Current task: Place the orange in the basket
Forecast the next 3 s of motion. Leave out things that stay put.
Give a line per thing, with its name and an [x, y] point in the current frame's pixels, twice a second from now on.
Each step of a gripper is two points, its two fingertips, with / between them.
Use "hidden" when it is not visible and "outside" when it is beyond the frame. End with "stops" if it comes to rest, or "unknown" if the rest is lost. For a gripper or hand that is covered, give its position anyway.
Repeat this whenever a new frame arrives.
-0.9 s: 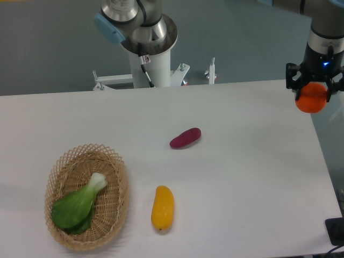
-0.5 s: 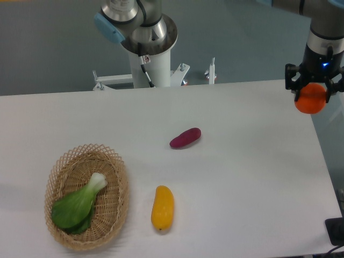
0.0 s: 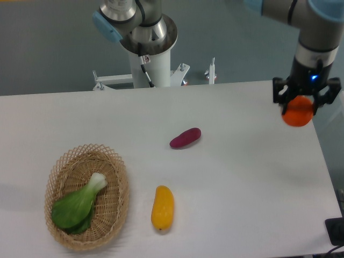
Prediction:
orange: [298, 112] [255, 154] [175, 182] [108, 206] [96, 211] [105, 210] [105, 206]
gripper: [314, 108]/[290, 108] [271, 148]/[249, 151] [185, 184]/[163, 187] [117, 205]/[95, 207] [108, 207]/[75, 208] [129, 198]/[93, 202] [219, 172]/[182, 176]

